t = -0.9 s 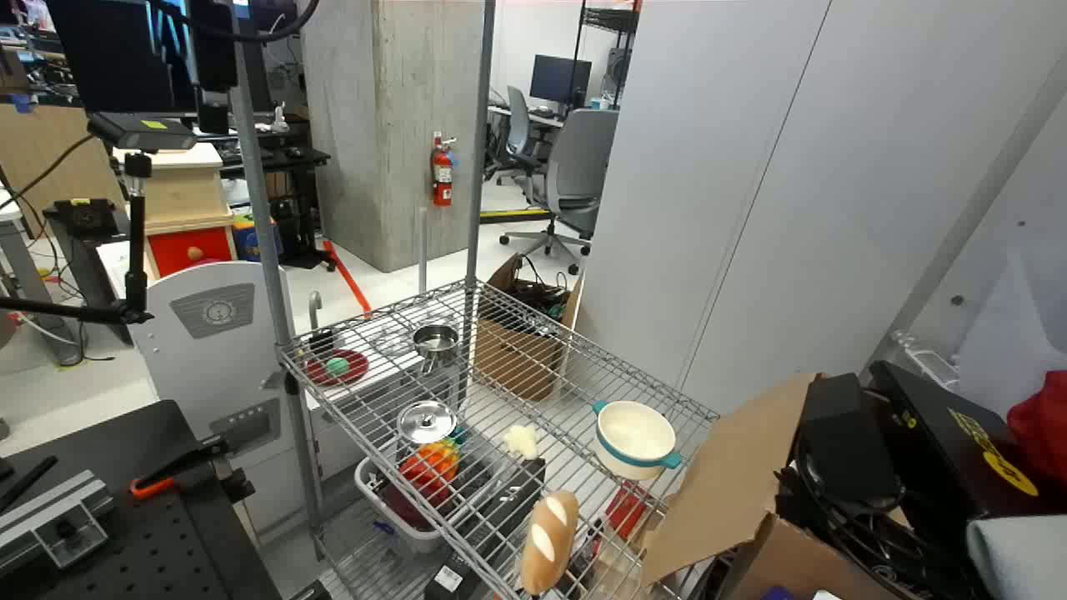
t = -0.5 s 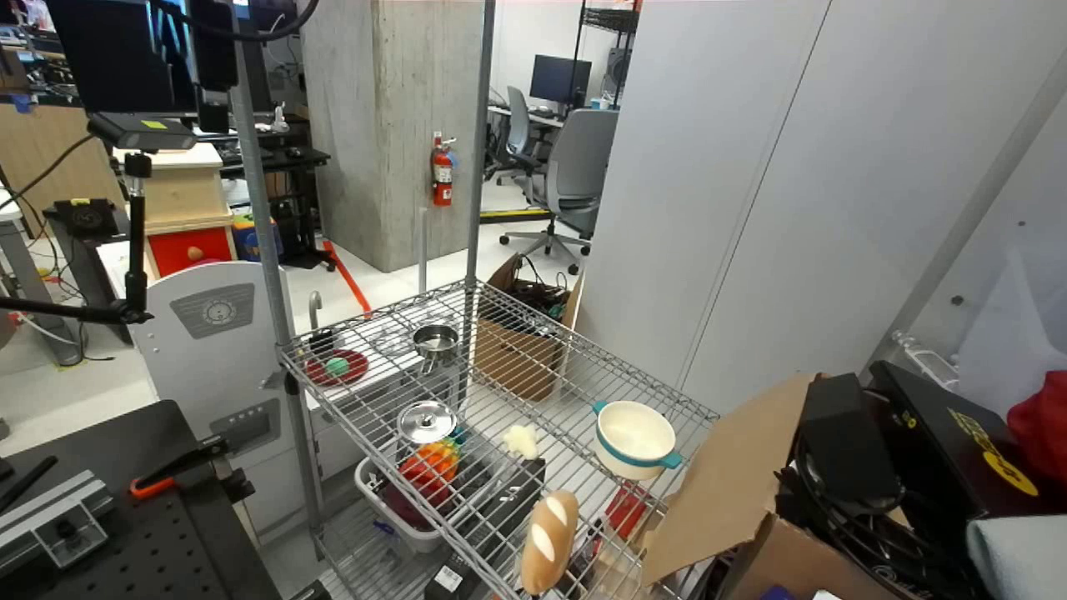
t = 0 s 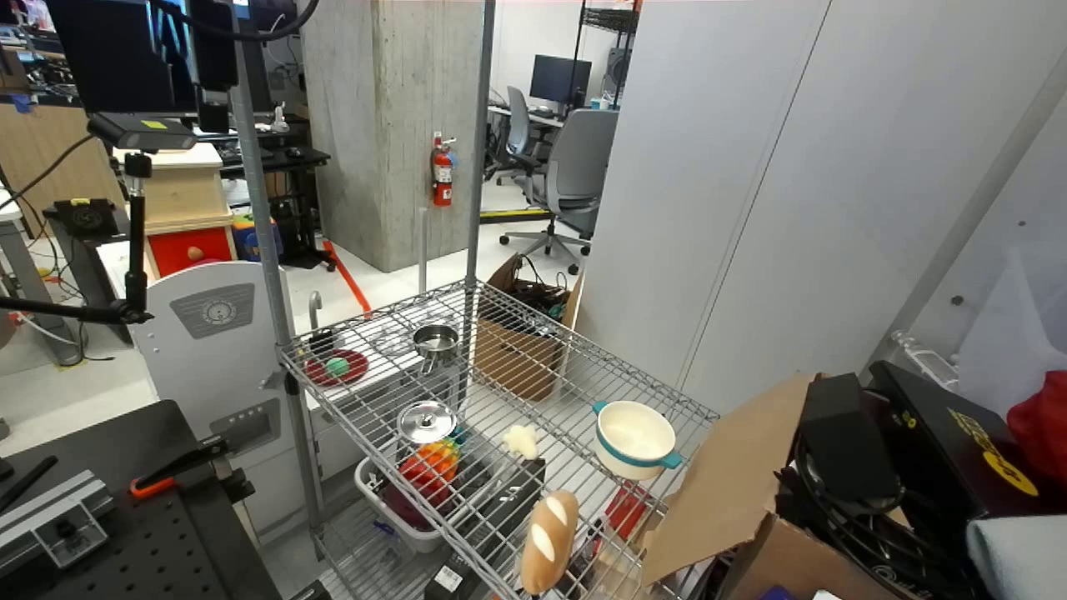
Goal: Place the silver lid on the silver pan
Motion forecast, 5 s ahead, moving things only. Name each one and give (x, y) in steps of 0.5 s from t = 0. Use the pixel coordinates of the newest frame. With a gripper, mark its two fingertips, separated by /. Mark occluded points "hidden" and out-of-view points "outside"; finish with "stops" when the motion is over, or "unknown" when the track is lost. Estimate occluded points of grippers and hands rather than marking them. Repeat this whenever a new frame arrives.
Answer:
gripper: (217, 131)/(193, 109) (217, 131)/(193, 109) (217, 132)/(193, 110) (324, 238)/(299, 212) (363, 359)/(339, 328) (358, 384)/(336, 352) (367, 405)/(347, 373) (413, 429)/(392, 396) (432, 437)/(412, 405) (436, 428)/(418, 399) (434, 422)/(426, 410)

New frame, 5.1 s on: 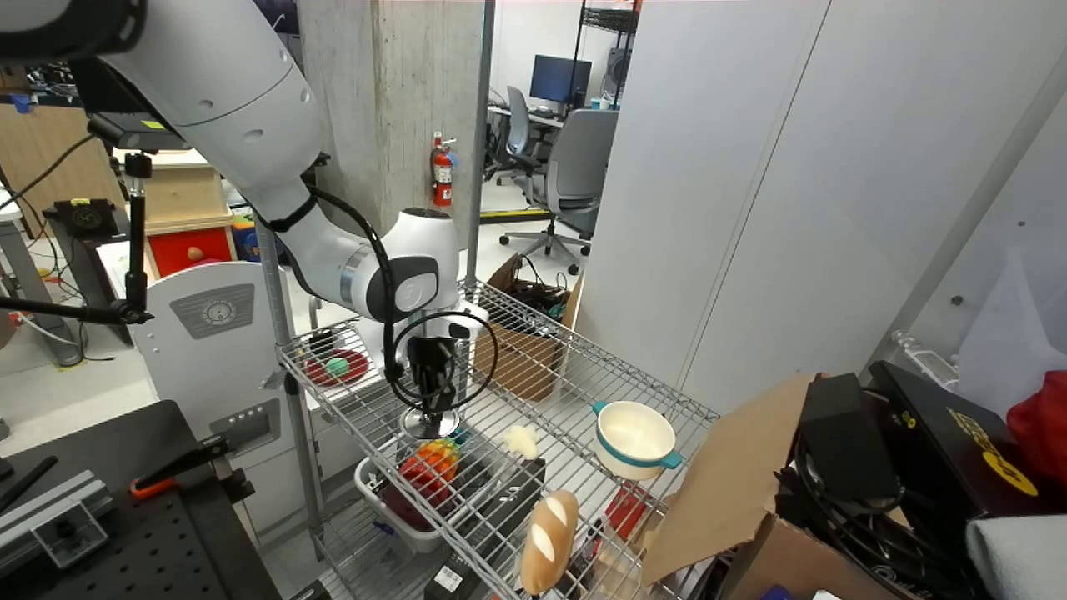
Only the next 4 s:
silver lid: (429, 422) (436, 413) (457, 340) (450, 333) (442, 329) (442, 332) stops
gripper: (436, 421)/(428, 411) (442, 416)/(438, 410) (463, 340)/(459, 335) (458, 333)/(455, 328) (450, 323)/(447, 319) (449, 330)/(446, 325) (444, 338)/(442, 334) (444, 338)/(436, 325) (447, 302)/(434, 281)

